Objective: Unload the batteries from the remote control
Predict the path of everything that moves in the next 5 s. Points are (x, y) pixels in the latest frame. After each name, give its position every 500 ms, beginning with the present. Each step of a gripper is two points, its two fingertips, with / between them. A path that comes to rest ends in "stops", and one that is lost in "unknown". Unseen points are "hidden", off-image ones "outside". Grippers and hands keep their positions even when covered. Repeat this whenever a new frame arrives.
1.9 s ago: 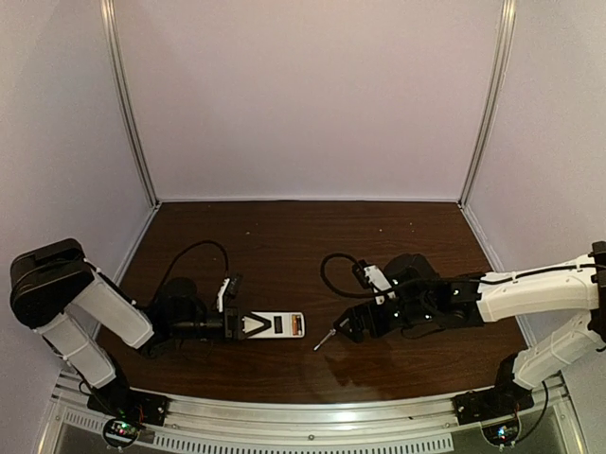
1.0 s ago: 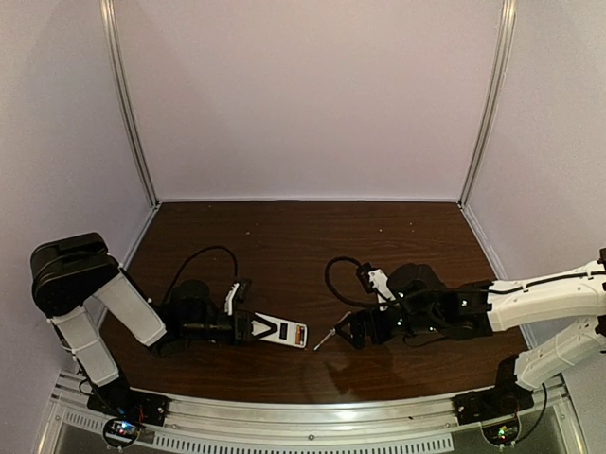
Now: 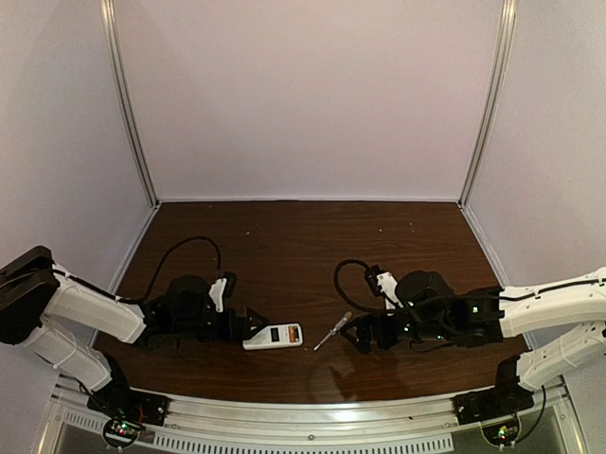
left gripper: (269, 323)/(265, 327) (255, 317)/(251, 322) (283, 327)/(274, 325) (308, 336)/(296, 329) (322, 339)/(308, 330) (334, 341)/(320, 332) (330, 337)/(325, 333) (327, 334)/(323, 330) (319, 334)/(316, 330) (315, 332)/(312, 328) (314, 331)/(312, 328)
right gripper: (340, 330)/(344, 333) (342, 333)/(346, 335) (358, 321)/(362, 324) (373, 311)/(377, 317) (376, 315)/(380, 320) (380, 318)/(384, 323) (380, 317)/(384, 322) (366, 326)/(371, 329) (344, 324)/(351, 324) (329, 322)/(336, 324) (318, 327)/(326, 330)

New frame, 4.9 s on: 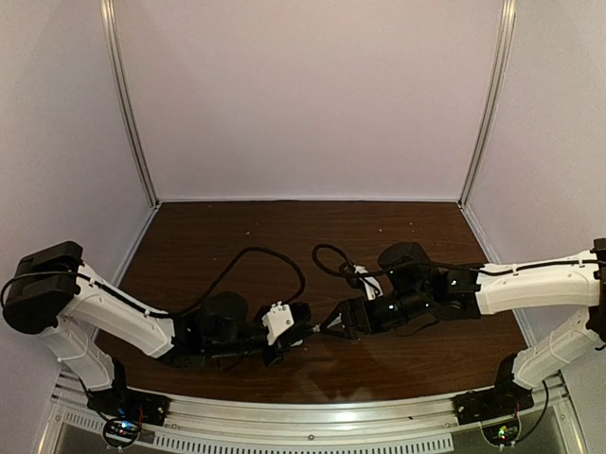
left gripper: (314, 331)/(312, 327) (314, 333)/(312, 329) (313, 334)/(312, 330) (313, 334)/(311, 330) (312, 334)/(311, 330) (312, 334)/(311, 329) (310, 341)/(304, 328) (305, 349)/(292, 320) (293, 350)/(280, 318) (281, 353)/(271, 324) (275, 351)/(265, 324)

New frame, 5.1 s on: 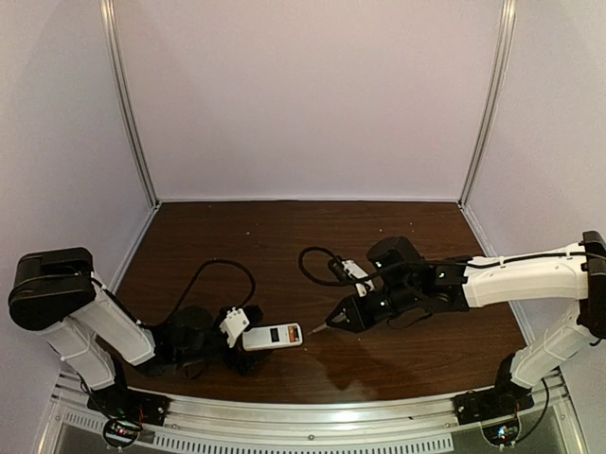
white remote control: (273, 337) (273, 337) (283, 345) (294, 353) (300, 356) stops
small clear-handled screwdriver: (329, 323) (332, 324) (337, 326) (343, 327) (351, 323) (347, 322) (347, 317) (358, 301) stops
left gripper: (274, 351)/(264, 324) (275, 349)/(265, 324) (283, 357)/(274, 332) (291, 366)/(284, 340) (297, 376)/(291, 337) (290, 375)/(286, 334) (283, 373)/(279, 331) (283, 376)/(284, 337) (294, 375)/(295, 339) (301, 372)/(301, 340) (308, 368)/(308, 341)
right gripper: (325, 321)/(328, 324) (327, 323)/(330, 327) (333, 324)/(336, 328) (339, 325)/(342, 329) (345, 322)/(347, 326) (344, 320)/(346, 324) (344, 316)/(346, 319) (353, 300)/(355, 304) stops

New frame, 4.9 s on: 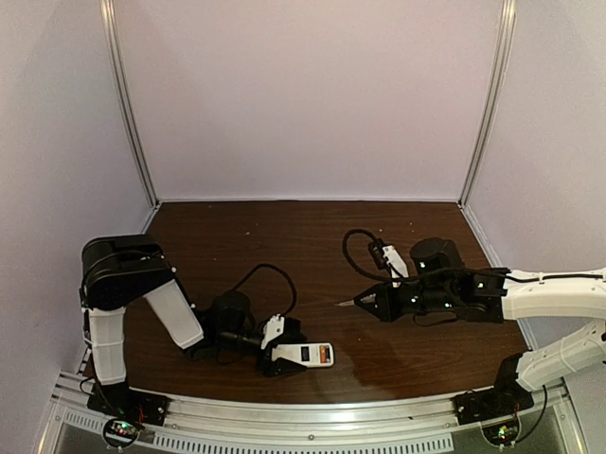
white remote control: (303, 356) (308, 356) (312, 355) (305, 349) (302, 324) (308, 324) (308, 340) (309, 349) stops
small clear-handled screwdriver: (358, 302) (361, 305) (361, 304) (362, 296) (365, 284) (367, 278) (364, 292) (352, 317) (351, 326) (353, 331) (354, 335)
left gripper: (307, 368)/(307, 340) (312, 370)/(312, 341) (317, 367)/(315, 341) (308, 362)/(306, 337) (306, 338)/(301, 314) (310, 337)/(306, 311) (307, 354)/(307, 327) (305, 362)/(309, 337) stops
right gripper: (353, 300)/(355, 304) (355, 304)/(357, 307) (356, 302)/(358, 306) (358, 294)/(360, 299) (360, 282)/(362, 287) (363, 275)/(364, 280) (361, 290)/(362, 295) (350, 315)/(351, 320) (346, 325)/(348, 330) (344, 333)/(347, 338) (347, 335)/(349, 340)

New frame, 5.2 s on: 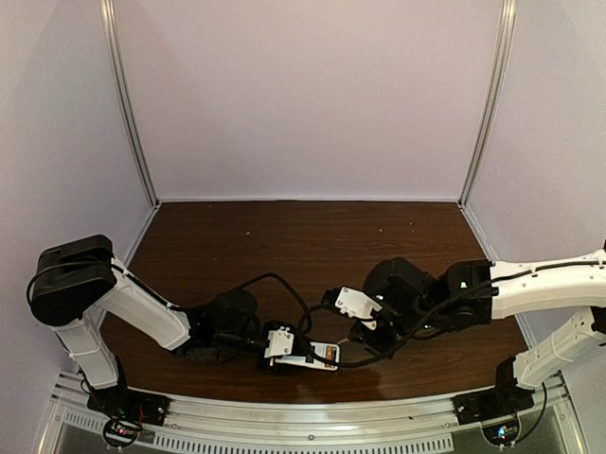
white remote control: (308, 353) (308, 354) (307, 354) (306, 354) (305, 354) (303, 354) (299, 354) (295, 353) (293, 351) (292, 348) (291, 345)
small clear-handled screwdriver: (354, 337) (349, 339) (347, 340) (346, 339) (344, 339) (341, 340) (336, 339) (330, 337) (325, 335) (321, 326) (318, 319)
left gripper: (303, 365)/(308, 340) (303, 365)/(308, 340) (302, 366)/(307, 340) (302, 366)/(306, 340) (301, 366)/(306, 340) (300, 367)/(304, 342) (298, 367)/(301, 342) (295, 366)/(297, 341) (294, 364)/(295, 339) (294, 361)/(294, 335) (294, 358)/(293, 333)
right gripper: (347, 336)/(350, 340) (342, 339)/(345, 343) (340, 340)/(343, 344) (339, 339)/(342, 344) (337, 339)/(340, 344) (334, 340)/(337, 345) (329, 340)/(333, 345) (323, 340)/(328, 344) (318, 337)/(324, 341) (313, 329)/(319, 333) (311, 322)/(317, 326)

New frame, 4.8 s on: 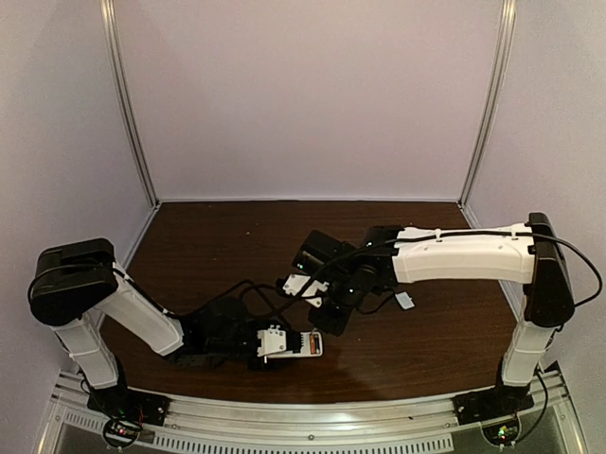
white remote control: (291, 345) (291, 344) (290, 342) (288, 339) (287, 337) (286, 334) (290, 325) (293, 320) (294, 318) stops
small clear-handled screwdriver: (319, 321) (316, 316) (312, 312) (309, 308) (307, 304) (305, 301) (318, 297) (327, 295) (331, 301) (335, 305) (336, 305)
left gripper: (294, 358)/(293, 333) (294, 358)/(293, 332) (293, 356)/(292, 330) (292, 352)/(290, 326) (291, 350)/(289, 325) (290, 347)/(287, 321) (293, 338)/(288, 314) (295, 333)/(289, 309) (297, 331)/(290, 308) stops
right gripper: (312, 323)/(318, 327) (309, 319)/(315, 323) (306, 315)/(312, 318) (303, 309)/(310, 312) (301, 307)/(308, 310) (300, 303)/(306, 305) (312, 298)/(319, 301) (320, 296)/(326, 300) (322, 301)/(327, 306) (325, 306)/(329, 310) (327, 306)/(330, 311)

